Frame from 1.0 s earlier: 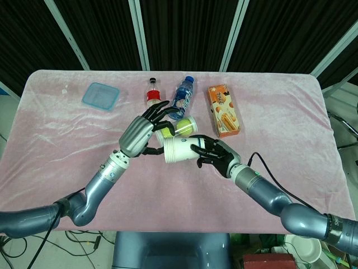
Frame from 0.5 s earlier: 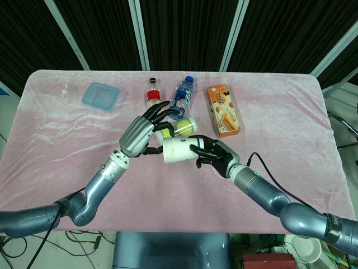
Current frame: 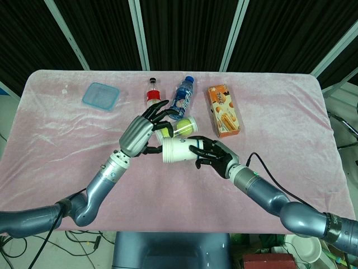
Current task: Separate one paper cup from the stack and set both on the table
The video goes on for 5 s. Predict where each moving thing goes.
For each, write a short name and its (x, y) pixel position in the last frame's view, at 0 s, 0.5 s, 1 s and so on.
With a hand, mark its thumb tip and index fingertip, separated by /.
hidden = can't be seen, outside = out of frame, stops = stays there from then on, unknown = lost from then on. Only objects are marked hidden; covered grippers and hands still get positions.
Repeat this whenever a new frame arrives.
stack of white paper cups: (180, 149) (178, 149) (176, 148) (165, 146) (146, 145) (123, 151) (98, 161) (95, 166) (93, 168) (92, 168) (91, 169)
single white paper cup: (186, 149) (190, 149) (195, 147) (209, 142) (225, 137) (239, 138) (241, 147) (248, 148) (247, 153) stops
left robot hand: (164, 147)/(172, 137) (164, 148)/(170, 138) (162, 147)/(168, 137) (154, 146)/(159, 137) (139, 145)/(143, 138) (119, 151)/(122, 143) (97, 158)/(99, 152) (94, 160)/(95, 156) (93, 161)/(94, 157) (91, 161)/(92, 157) (88, 166)/(92, 156)
right robot hand: (189, 147)/(187, 138) (192, 146)/(190, 137) (197, 145)/(196, 136) (210, 140)/(210, 131) (227, 136)/(227, 127) (240, 137)/(241, 127) (241, 146)/(242, 135) (246, 151)/(247, 138) (243, 156)/(244, 143) stops

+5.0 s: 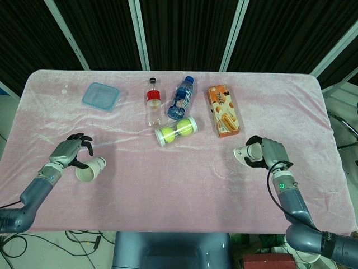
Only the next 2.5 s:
stack of white paper cups: (91, 169) (91, 165) (96, 156) stops
single white paper cup: (248, 154) (250, 152) (248, 157) (244, 170) (246, 175) (246, 177)
left robot hand: (88, 166)/(92, 156) (89, 158)/(90, 146) (92, 155)/(93, 143) (93, 154)/(95, 136) (92, 155)/(94, 135) (75, 165)/(77, 135)
right robot hand: (245, 157)/(246, 145) (247, 155)/(248, 143) (247, 162)/(246, 148) (242, 175)/(239, 163) (244, 182)/(239, 151) (291, 174)/(294, 136)

